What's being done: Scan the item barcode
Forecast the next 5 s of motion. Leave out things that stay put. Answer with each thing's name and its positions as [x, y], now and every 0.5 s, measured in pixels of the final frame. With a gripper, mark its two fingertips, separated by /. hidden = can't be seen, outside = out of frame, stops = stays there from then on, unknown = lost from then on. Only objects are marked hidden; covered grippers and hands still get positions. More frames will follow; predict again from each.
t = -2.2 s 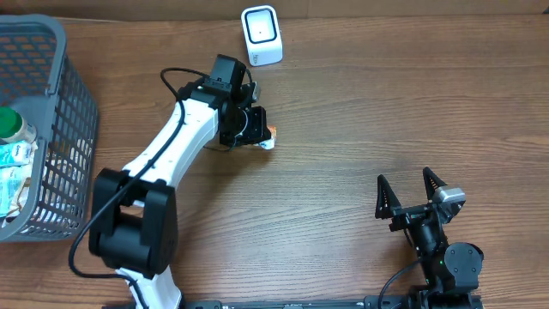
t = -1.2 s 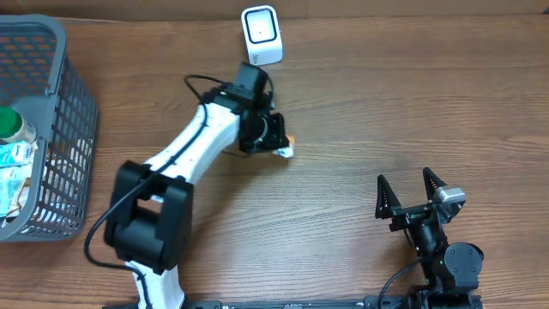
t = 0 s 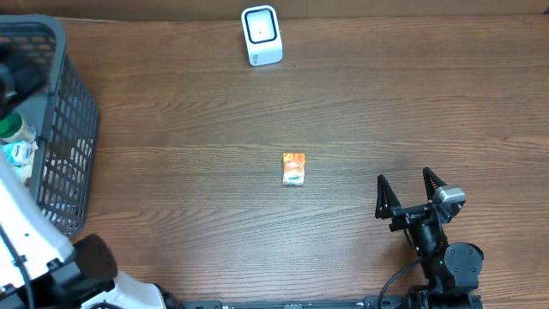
small teal tissue pack: [15, 154] [15, 154] hidden hidden hidden hidden hidden [74, 76] hidden hidden [269, 166]
robot's left gripper: [14, 94]/[35, 75] outside/[8, 111] outside/[25, 127] [7, 148]/[36, 135] [16, 157]/[41, 146] [28, 153]/[29, 153] outside [58, 86]/[58, 86] [219, 110]/[219, 110] [263, 151]/[263, 151] [264, 144]/[275, 160]

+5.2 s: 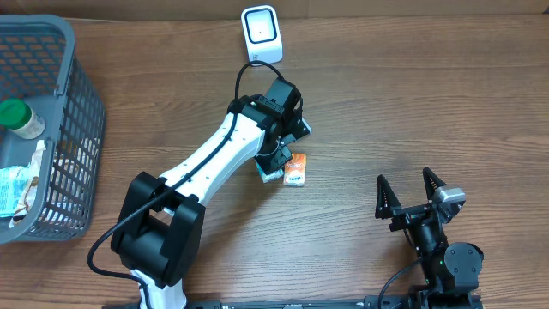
robot's left gripper: [263, 146]/[275, 163] [234, 55]/[259, 66] [42, 58]/[71, 42] outside outside/[0, 120] outside/[13, 104] outside/[22, 97] [2, 126]/[38, 101] outside/[31, 103] [8, 134]/[34, 115] [12, 130]/[28, 117]

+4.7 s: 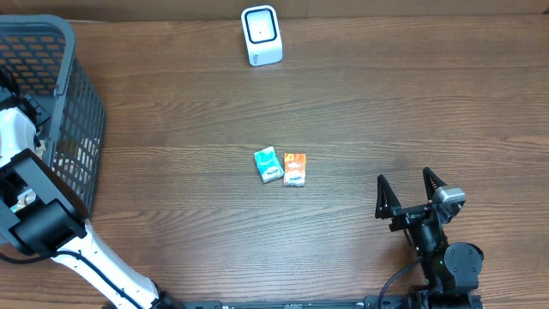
jar with green lid: hidden hidden hidden [24, 55] [160, 83] [186, 100] [212, 117] [233, 130] stops
robot's left gripper: [10, 131]/[30, 115] [12, 130]/[28, 117] outside [15, 70]/[39, 56] [153, 92]/[175, 87] [211, 119]/[230, 118] [219, 123]/[239, 123] [220, 133]/[246, 133] [192, 73]/[224, 71] [19, 92]/[58, 65] outside

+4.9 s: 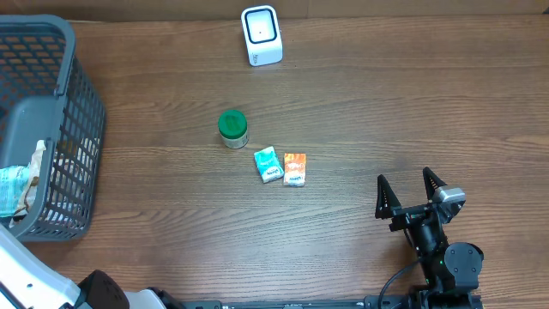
white and brown snack pouch: [52, 180] [52, 180] [52, 180] [52, 180] [52, 180] [52, 180] [52, 180] [52, 180] [49, 178] [44, 160] [44, 155]
robot's left gripper: outside outside outside/[3, 124] outside/[29, 138] [31, 173]/[60, 150] [28, 170]/[58, 148] [28, 170]/[59, 148] [36, 172]/[64, 152] [48, 163]/[53, 160] [36, 144]/[37, 143] outside

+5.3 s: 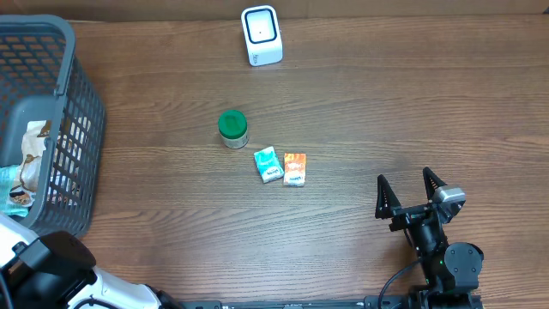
white and brown snack pouch: [47, 160] [47, 160] [47, 160] [47, 160] [47, 159] [43, 146] [43, 139] [45, 143] [45, 143] [47, 142] [51, 140]
robot's left gripper: outside outside/[8, 118] [7, 163]/[39, 145] [18, 169]/[55, 155] [42, 162]/[47, 160] [42, 152]/[42, 152] outside outside/[8, 125] [24, 190]/[46, 152] [43, 201]/[60, 163] [42, 178]/[48, 164]

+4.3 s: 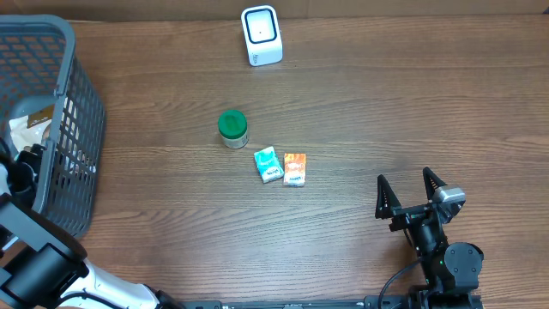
white and brown snack pouch: [45, 143] [50, 141] [54, 138] [62, 135] [58, 139] [58, 139] [55, 141] [48, 145] stops
robot's left gripper: [43, 204]/[61, 166] [41, 194]/[56, 156] [46, 168]/[46, 167] [19, 133]/[19, 133] outside [9, 138]/[46, 113] [33, 150]/[74, 135] [50, 148]/[54, 146] [31, 122]/[31, 122] [11, 116]/[38, 102] [30, 120]/[63, 106]

